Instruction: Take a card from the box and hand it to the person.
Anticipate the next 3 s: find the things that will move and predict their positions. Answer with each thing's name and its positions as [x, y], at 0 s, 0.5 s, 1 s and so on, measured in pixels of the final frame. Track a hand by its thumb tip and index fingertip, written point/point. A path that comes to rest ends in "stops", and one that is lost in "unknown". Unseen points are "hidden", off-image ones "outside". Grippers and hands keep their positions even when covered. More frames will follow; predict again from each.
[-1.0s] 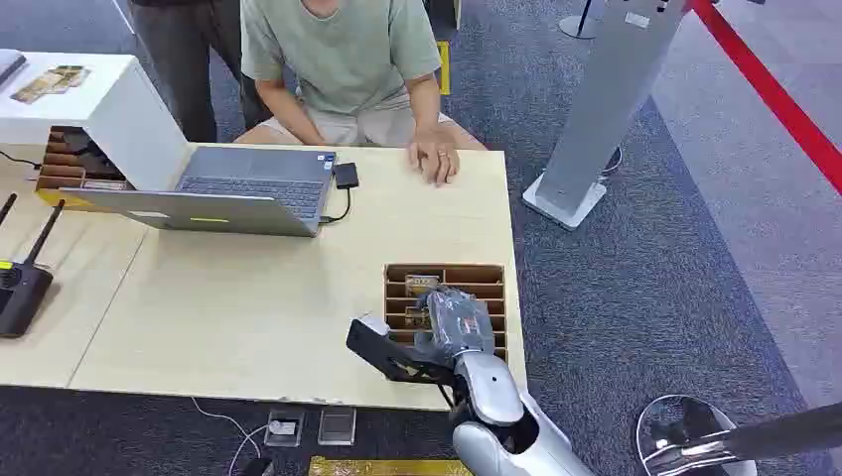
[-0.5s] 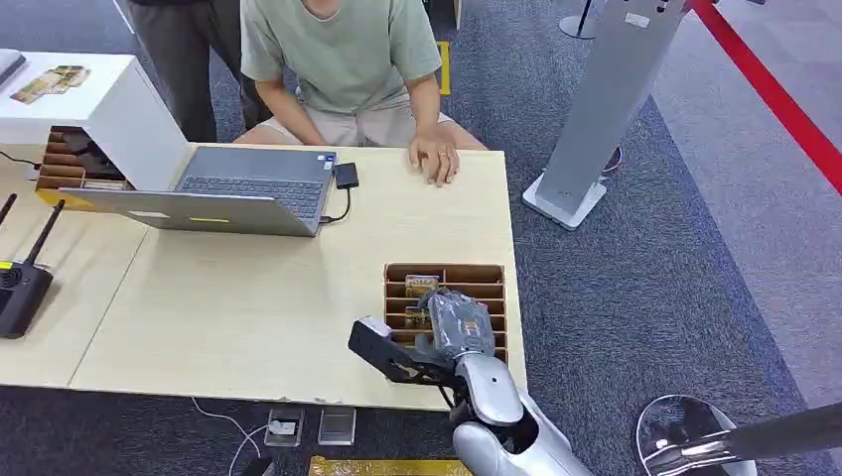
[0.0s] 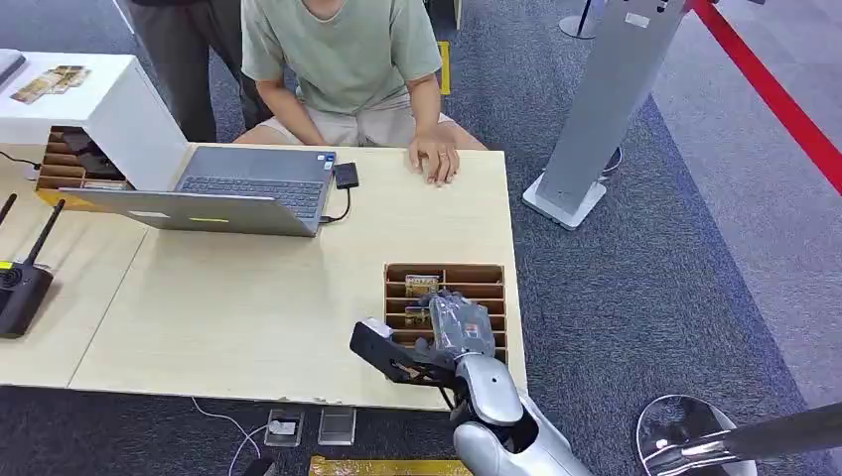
gold printed card: [421, 318] [421, 325] [422, 330] [423, 327] [420, 312] [415, 263] [410, 213]
robot hand: [422, 337]/[424, 304] [424, 335]/[424, 316] [422, 335]/[422, 326] [422, 331]/[420, 323] [417, 316]/[416, 308] [406, 266]/[404, 258] [395, 216]/[392, 208]
human hand: [416, 167]/[430, 181] [414, 167]/[432, 181] [414, 167]/[431, 181] [414, 167]/[430, 181] [413, 170]/[430, 185] [409, 184]/[421, 204] [404, 199]/[412, 224]

